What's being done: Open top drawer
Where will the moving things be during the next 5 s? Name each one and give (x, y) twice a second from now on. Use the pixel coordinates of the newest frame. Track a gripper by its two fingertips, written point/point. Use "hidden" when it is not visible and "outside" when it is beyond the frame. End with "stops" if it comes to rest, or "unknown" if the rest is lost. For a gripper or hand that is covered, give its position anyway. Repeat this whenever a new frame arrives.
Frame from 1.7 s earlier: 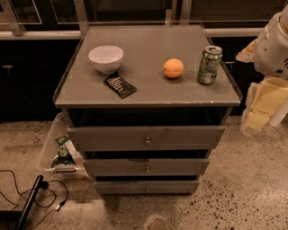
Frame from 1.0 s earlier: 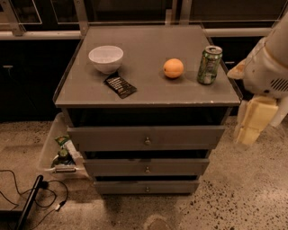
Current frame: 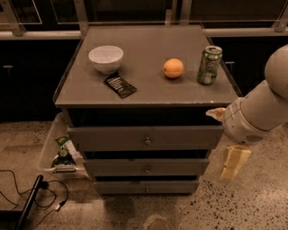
robot gripper: (206, 113)/(225, 181) (203, 116)/(220, 180) (199, 117)/(213, 177) (196, 116)/(205, 173) (192, 116)/(198, 169) (182, 115)/(190, 165) (178, 116)/(186, 162) (177, 119)/(182, 156) (177, 124)/(179, 146) (177, 126)/(178, 141) (177, 128)/(179, 143)

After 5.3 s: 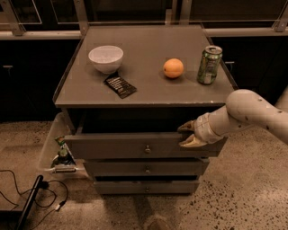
gray wooden drawer: (146, 138) (146, 139) (146, 139) (146, 140) (146, 141) (145, 142) (145, 142) (145, 143) (145, 145) (145, 147) (145, 149)
robot gripper: (178, 130)/(179, 145) (180, 129)/(182, 150) (183, 128)/(184, 156) (185, 129)/(186, 159) (186, 133)/(187, 158) (187, 137)/(187, 156) (188, 138)/(187, 155) (187, 137)/(188, 162) (189, 142)/(191, 163) (192, 147)/(193, 164) (193, 153)/(195, 169)

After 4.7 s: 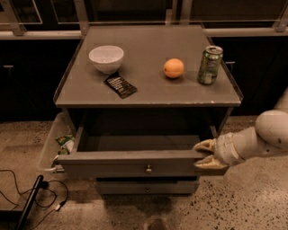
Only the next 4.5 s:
gray wooden drawer: (145, 147) (145, 151) (145, 154) (145, 156) (145, 156) (144, 162) (144, 166) stops
robot gripper: (193, 149)/(194, 164) (194, 155)/(195, 171) (195, 161)/(197, 179) (195, 166)/(198, 183) (196, 166)/(205, 199) (202, 178)/(207, 202) (206, 186)/(209, 206) (208, 190)/(211, 210) (208, 182)/(218, 217) (209, 171)/(228, 227)

